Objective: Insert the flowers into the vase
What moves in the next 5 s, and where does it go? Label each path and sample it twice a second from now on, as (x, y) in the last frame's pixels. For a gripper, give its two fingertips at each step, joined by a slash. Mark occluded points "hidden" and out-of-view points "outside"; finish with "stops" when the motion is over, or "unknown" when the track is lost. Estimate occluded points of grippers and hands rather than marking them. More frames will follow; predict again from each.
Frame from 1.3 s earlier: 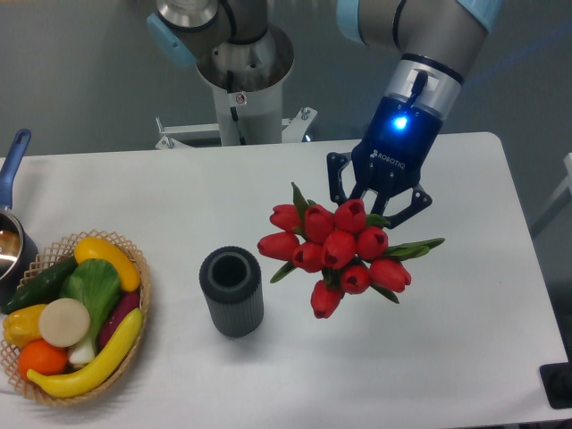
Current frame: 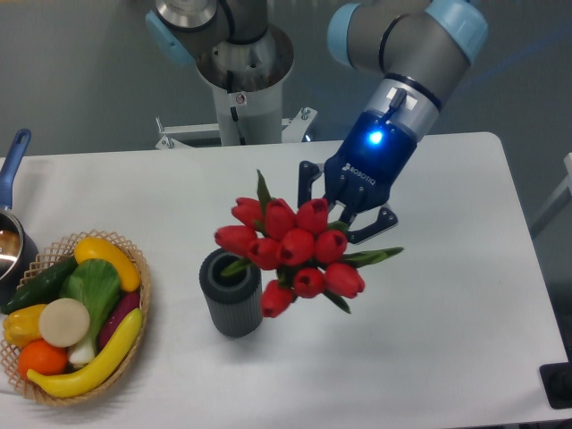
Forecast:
red tulip bouquet: (297, 248) (258, 211) (223, 166) (213, 190) (202, 214) (211, 239) (222, 257) (228, 263) stops
gripper: (314, 266)/(295, 254) (273, 245)/(257, 230) (240, 208)/(225, 192) (213, 225)/(199, 209) (209, 243)/(196, 227) (216, 263)/(204, 247) (236, 277)/(222, 260) (235, 281)/(221, 263) (257, 288)/(221, 246) (265, 280)/(228, 240) (308, 237)/(265, 207)

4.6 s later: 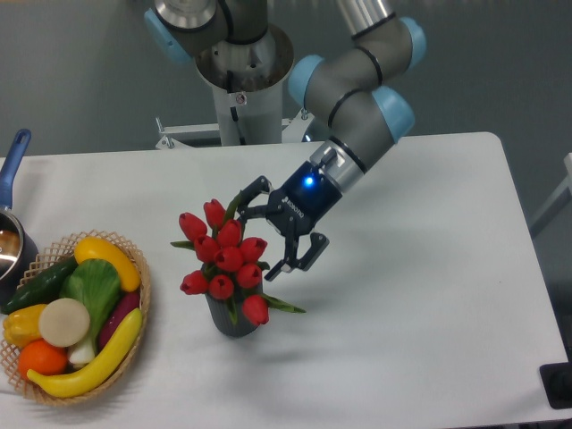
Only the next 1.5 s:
gripper: (267, 279)/(230, 239) (316, 231)/(272, 203) (405, 185)/(354, 171) (416, 150)/(376, 127)

